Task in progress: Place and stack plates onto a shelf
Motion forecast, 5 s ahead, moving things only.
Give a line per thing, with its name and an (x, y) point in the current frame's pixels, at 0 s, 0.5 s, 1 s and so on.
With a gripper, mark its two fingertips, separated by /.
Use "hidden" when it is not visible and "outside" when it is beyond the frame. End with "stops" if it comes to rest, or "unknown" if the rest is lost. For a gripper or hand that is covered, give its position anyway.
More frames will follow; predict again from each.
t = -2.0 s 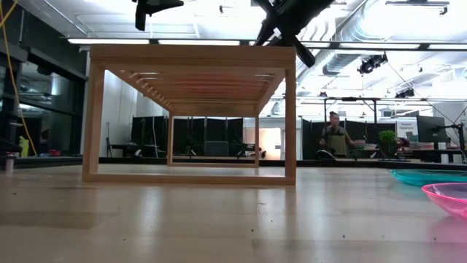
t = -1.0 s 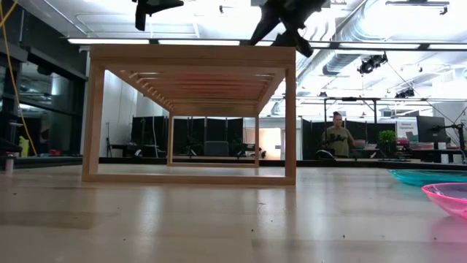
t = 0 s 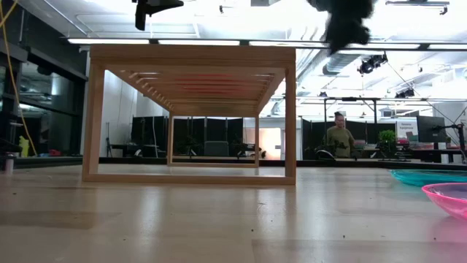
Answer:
teal plastic plate: (447, 178) (447, 178) (446, 178) (427, 177) (402, 176) (397, 177) (394, 178) (394, 178) (386, 178) (382, 178) (383, 175)
robot's right gripper: (325, 46)/(329, 57) (446, 152)/(462, 155) (466, 174)/outside (450, 176)/(458, 177) (439, 175)/(439, 175) (419, 143)/(419, 143) (430, 140)/(431, 140) (415, 154)/(434, 163) (403, 171)/(422, 179) (405, 181)/(418, 185) (408, 177)/(408, 177)

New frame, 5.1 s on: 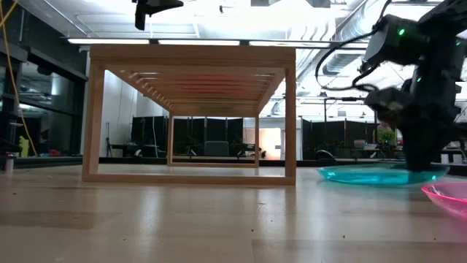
teal plastic plate: (383, 175) (383, 175) (383, 176) (382, 177) (382, 177) (378, 158) (373, 140) (360, 115) (311, 65) hidden hidden
robot's right gripper: (413, 171)/(413, 171) (402, 124)/(402, 124) (433, 142)/(437, 145) (443, 156)/outside (414, 179)/(446, 192) (429, 191)/(432, 192) (424, 159)/(424, 159) (398, 102)/(398, 102) (348, 44)/(348, 44) (279, 58)/(279, 58) (254, 78)/(254, 78)

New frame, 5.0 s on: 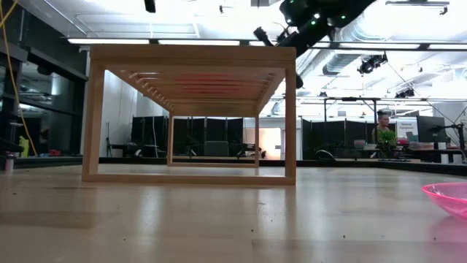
robot's right gripper: (254, 78)/(254, 78) (250, 86)/(250, 86) (240, 74)/(247, 82) (243, 78)/(252, 87) (243, 78)/(251, 88) (237, 72)/(246, 82) (251, 72)/(260, 80) (260, 99)/(263, 100) (251, 86)/(251, 86) (288, 46)/(288, 46) (306, 36)/(306, 36)

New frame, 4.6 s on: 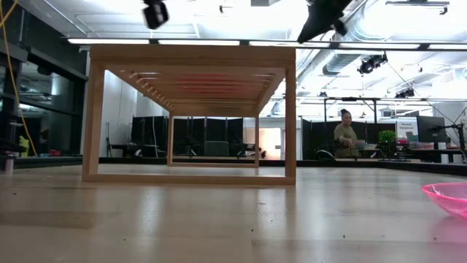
pink plastic plate: hidden hidden hidden hidden hidden hidden (10, 100) (20, 7) hidden (215, 43) hidden
robot's left gripper: outside (18, 28)/outside outside outside outside outside outside outside (180, 2)/(180, 2) (190, 39)/(190, 39) (185, 43)/(186, 42)
robot's right gripper: (298, 43)/(298, 43) (306, 36)/(306, 36) (303, 37)/(303, 37) (300, 43)/(300, 43) stops

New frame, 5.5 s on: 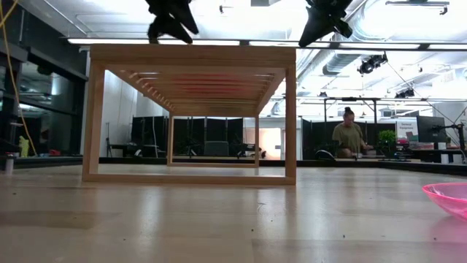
robot's left gripper: (190, 35)/(195, 27) outside outside outside outside outside outside outside outside outside (205, 54)/(205, 54)
robot's right gripper: (300, 46)/(300, 46) (299, 45)/(299, 45) (299, 45)/(299, 45) (300, 45)/(300, 45) (303, 48)/(303, 48) (303, 54)/(303, 54) (300, 73)/(300, 73) (300, 73)/(300, 73) (298, 72)/(298, 72) (276, 31)/(276, 31) outside

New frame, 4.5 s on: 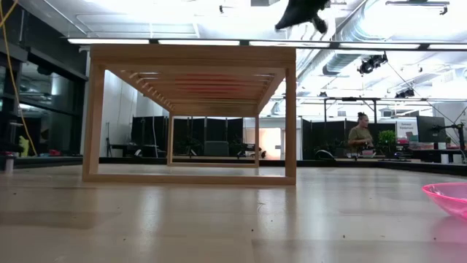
pink plastic plate: (458, 199) (458, 199) (458, 199) (458, 199) (458, 199) (458, 199) (458, 199) (458, 199) (458, 199) (458, 199) (455, 183)
robot's left gripper: outside (205, 54)/(205, 54) (205, 77)/(205, 77) (204, 79)/(205, 79) (202, 80)/(206, 76) (198, 60)/(204, 52) outside outside stops
robot's right gripper: (276, 31)/(276, 31) outside (306, 9)/(306, 9) (310, 16)/(310, 16) (310, 16)/(310, 16) (310, 16)/(310, 16) (304, 17)/(304, 17) (304, 16)/(305, 18) (369, 11)/(362, 38) outside outside

